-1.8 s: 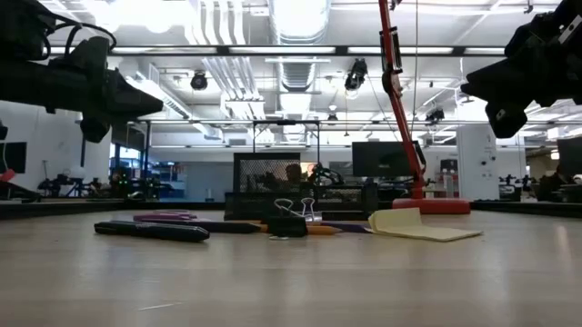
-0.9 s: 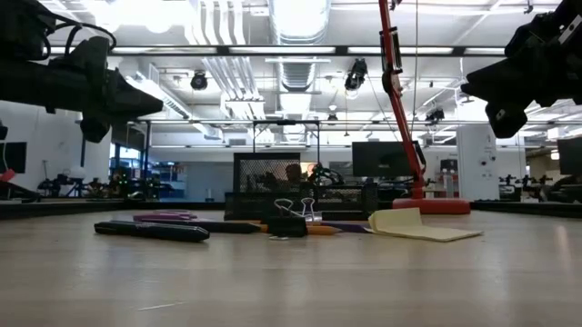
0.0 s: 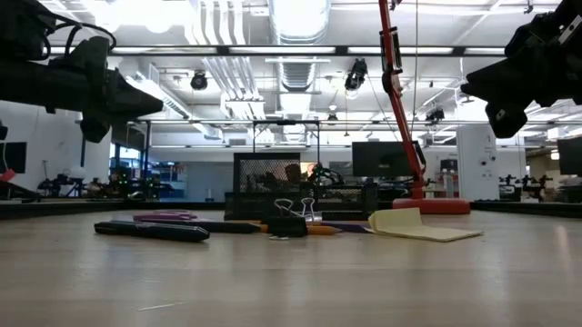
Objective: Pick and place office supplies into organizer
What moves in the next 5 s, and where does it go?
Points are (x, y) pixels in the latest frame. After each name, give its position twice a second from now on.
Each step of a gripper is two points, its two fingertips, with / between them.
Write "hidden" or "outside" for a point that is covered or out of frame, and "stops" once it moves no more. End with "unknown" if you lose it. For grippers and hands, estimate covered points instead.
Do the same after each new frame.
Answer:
yellow sticky note pad: (422, 226) (422, 226) (422, 226) (422, 226) (422, 226) (422, 226) (422, 226) (422, 226) (422, 226) (425, 224) (394, 188)
robot's right gripper: (464, 84)/(460, 91) (447, 90)/(447, 98) (424, 52)/(424, 59) (429, 79)/(429, 81) (439, 91)/(440, 94) (417, 105)/(413, 108) (439, 163)/(419, 166) (451, 199)/(420, 200) (418, 211)/(394, 211) (421, 229)/(406, 229) (392, 161)/(392, 161)

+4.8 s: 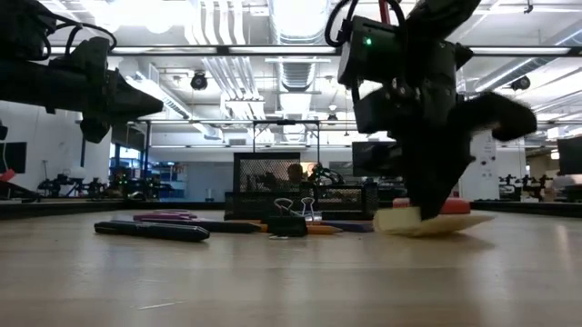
yellow sticky note pad: (428, 223) (344, 137) (341, 162) (338, 188) (336, 208) stops
robot's right gripper: (426, 222)/(425, 222) (356, 143)/(356, 143) (339, 189)/(339, 189) (341, 179)/(337, 177) (342, 179)/(316, 168) (306, 204)/(283, 192) (317, 183)/(303, 175) (298, 156)/(314, 163) (306, 177)/(323, 182) (295, 200)/(320, 204) (297, 201)/(319, 205)

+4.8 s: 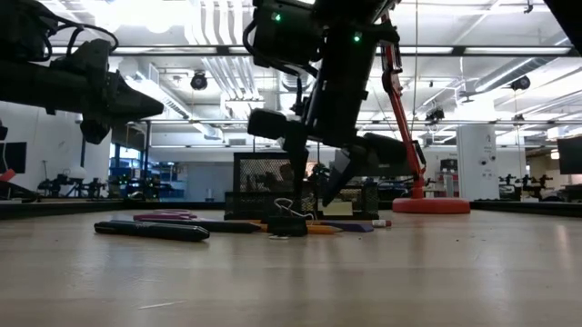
small black binder clip: (313, 213) (313, 213) (315, 213) (269, 157) hidden hidden hidden hidden hidden hidden hidden
robot's right gripper: (298, 201)/(322, 205) (302, 212)/(319, 215) (309, 215)/(314, 216) (267, 158)/(267, 158) (261, 146)/(261, 146) (272, 137)/(275, 138) (279, 169)/(286, 165) (281, 210)/(297, 203) (286, 222)/(294, 219) (287, 223)/(290, 223) (277, 201)/(277, 201)

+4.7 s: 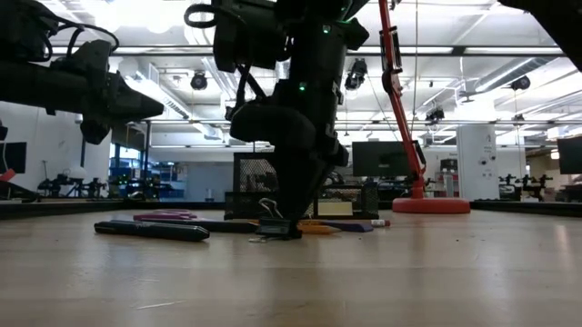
robot's left gripper: (159, 116)/(160, 115) (159, 116)/(160, 115) (159, 116)/(160, 115) (159, 116)/(160, 115) (159, 116)/(160, 115) (159, 116)/(160, 115) (159, 116)/(160, 115) (159, 116)/(160, 115) (159, 116)/(160, 115) (159, 116)/(160, 115) (163, 93)/(163, 90)
robot's right gripper: (290, 226)/(290, 226) (259, 156)/(259, 156) (261, 159)/(261, 159) (269, 180)/(269, 180) (291, 196)/(291, 196) (268, 180)/(270, 179) (242, 157)/(243, 150) (288, 178)/(297, 176) (313, 194)/(323, 192) (250, 135)/(270, 141) (320, 94)/(336, 100)

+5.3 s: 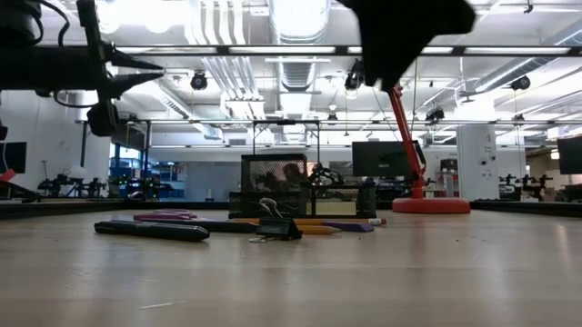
robot's left gripper: (162, 79)/(162, 76) (182, 57)/(181, 55) (213, 144)/(213, 144) (239, 177)/(239, 177) (235, 204)/(235, 204) (239, 193)/(239, 193) (229, 197)/(229, 197) (228, 199)/(228, 199) (233, 203)/(233, 203) (241, 206)/(241, 206) (230, 218)/(230, 218)
robot's right gripper: (371, 87)/(383, 91) (423, 90)/(428, 92) (409, 136)/(412, 137) (407, 175)/(409, 176) (388, 173)/(391, 174) (385, 174)/(386, 175) stops

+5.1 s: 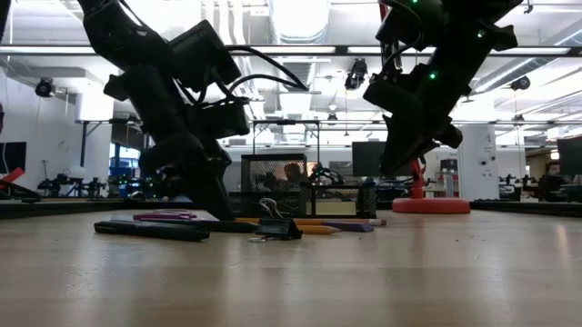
orange pencil with eraser: (306, 222) (306, 222) (306, 222) (305, 211) (309, 206) (312, 206) (312, 206) (312, 206) (312, 205) (314, 203) (322, 140)
robot's left gripper: (230, 220)/(230, 220) (224, 210)/(224, 210) (230, 209)/(230, 209) (232, 210)/(232, 210) (239, 220)/(239, 220) (239, 228)/(239, 228) (240, 228)/(240, 228) (240, 228)/(240, 228) (240, 228)/(240, 228) (251, 207)/(251, 207) (241, 144)/(241, 144)
robot's right gripper: (383, 175)/(385, 176) (384, 176)/(386, 177) (383, 177)/(385, 177) (383, 179)/(385, 179) (387, 176)/(387, 177) (391, 213)/(387, 206) (385, 206)/(383, 199) (383, 206)/(381, 200) (379, 203)/(378, 200) (386, 203)/(385, 203) (382, 133)/(382, 133)

